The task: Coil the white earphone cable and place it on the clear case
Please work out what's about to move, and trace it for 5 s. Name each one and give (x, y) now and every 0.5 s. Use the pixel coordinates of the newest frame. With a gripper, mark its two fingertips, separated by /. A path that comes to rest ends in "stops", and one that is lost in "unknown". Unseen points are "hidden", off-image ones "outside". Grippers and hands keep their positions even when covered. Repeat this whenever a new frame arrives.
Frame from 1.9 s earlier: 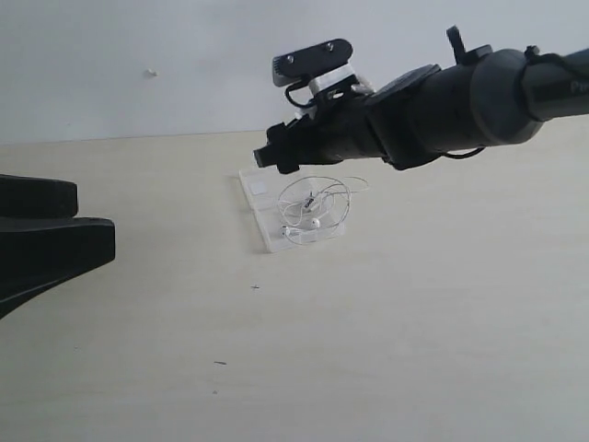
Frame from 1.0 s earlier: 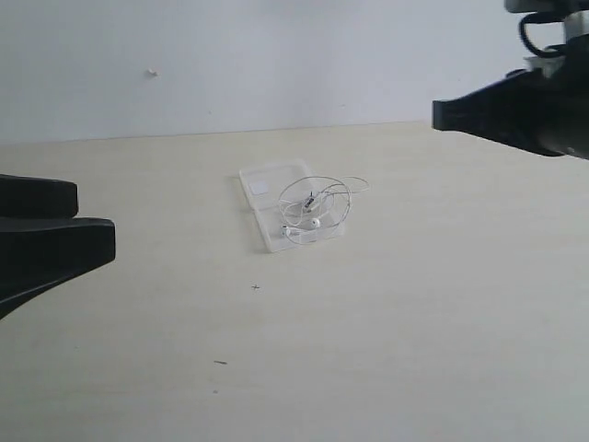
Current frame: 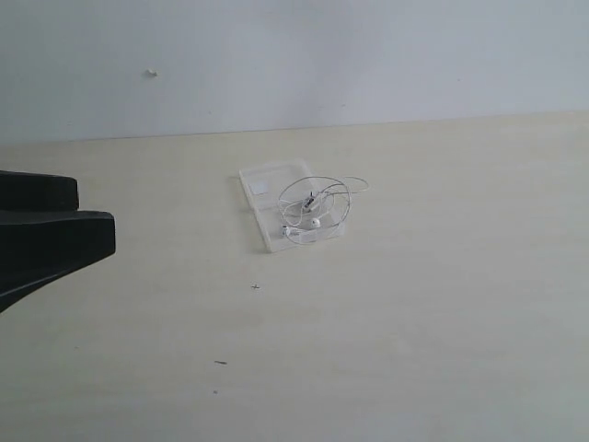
robot's left gripper: (80, 194)/(116, 232) (113, 230)/(116, 291) (111, 235)/(111, 237) (112, 274)/(112, 276) outside outside outside outside outside outside outside
robot's right gripper: outside (582, 169)/(583, 169) (569, 171)/(569, 171) stops

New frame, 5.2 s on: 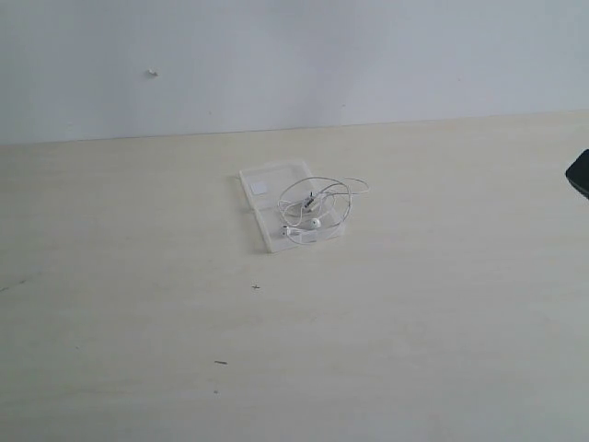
robot's right gripper: (569, 171)/(569, 171) (569, 171)/(569, 171) (569, 171)/(569, 171) (569, 171)/(569, 171) outside outside outside outside outside stops

